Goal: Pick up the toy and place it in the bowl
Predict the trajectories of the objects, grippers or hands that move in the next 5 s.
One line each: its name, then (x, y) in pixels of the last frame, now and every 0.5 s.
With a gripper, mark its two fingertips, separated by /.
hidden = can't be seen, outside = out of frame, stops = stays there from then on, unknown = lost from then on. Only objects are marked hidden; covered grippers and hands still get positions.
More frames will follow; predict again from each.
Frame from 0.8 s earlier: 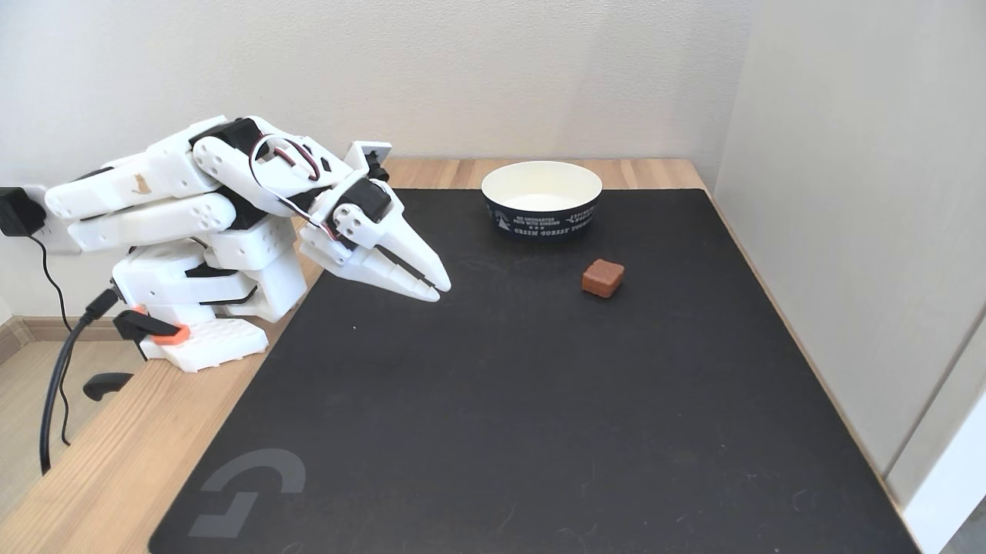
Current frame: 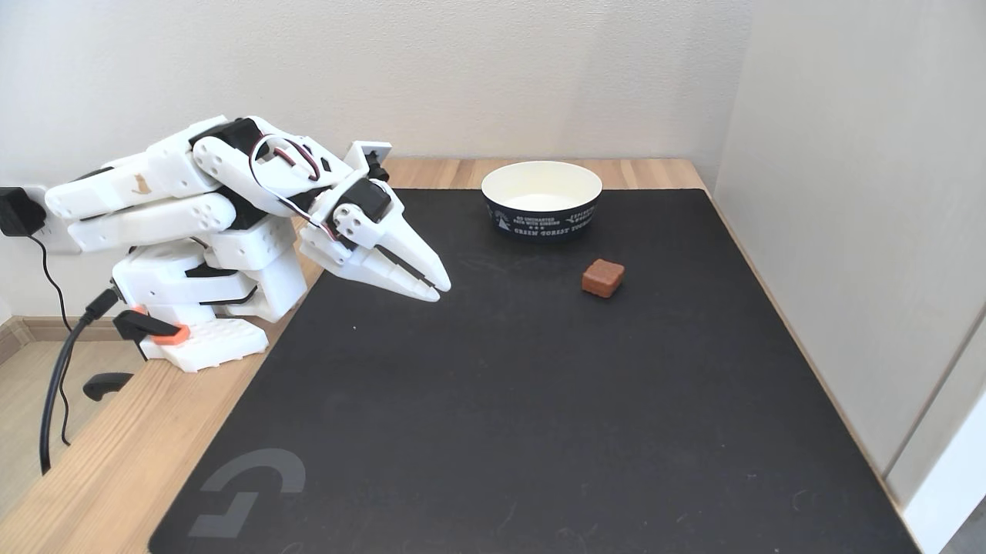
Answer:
brown toy block: (602, 279) (602, 279) (602, 279) (602, 279) (602, 279) (602, 279) (602, 279) (602, 279) (602, 279) (593, 275) (618, 211)
gripper: (440, 294)/(440, 293) (440, 294)/(440, 293) (440, 294)/(440, 293) (443, 292)/(478, 247) (441, 288)/(479, 242) (455, 209)/(498, 185) (560, 213)/(616, 217) (575, 279)/(623, 299) (591, 284)/(640, 302) (588, 284)/(594, 287) (621, 209)/(627, 209)

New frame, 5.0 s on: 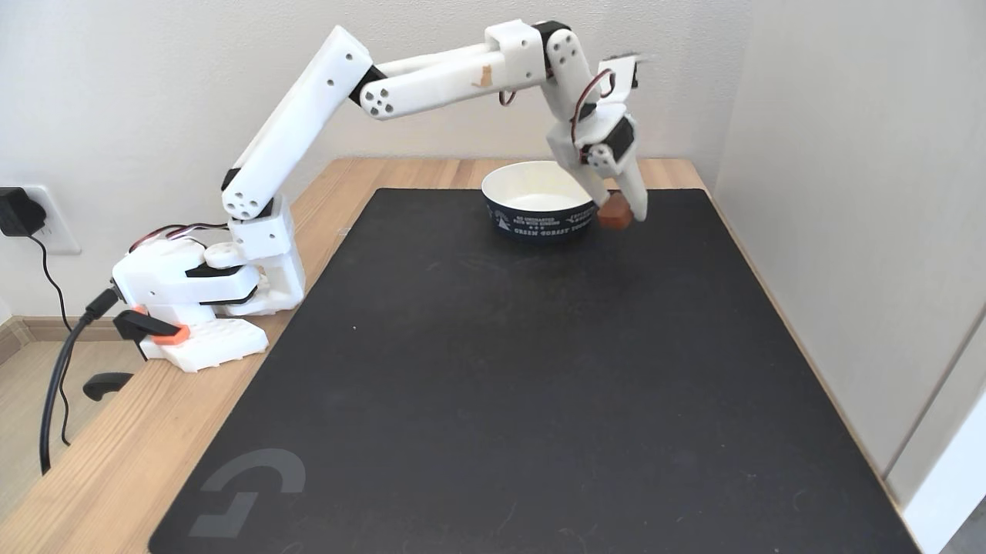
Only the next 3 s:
brown toy block: (618, 211) (585, 187) (559, 175) (558, 203) stops
gripper: (621, 209)/(627, 209) (580, 145)/(586, 144) (558, 167)/(568, 166) (588, 95)/(594, 93) (560, 108)/(564, 103) (473, 263)/(475, 258) (446, 287)/(449, 283)

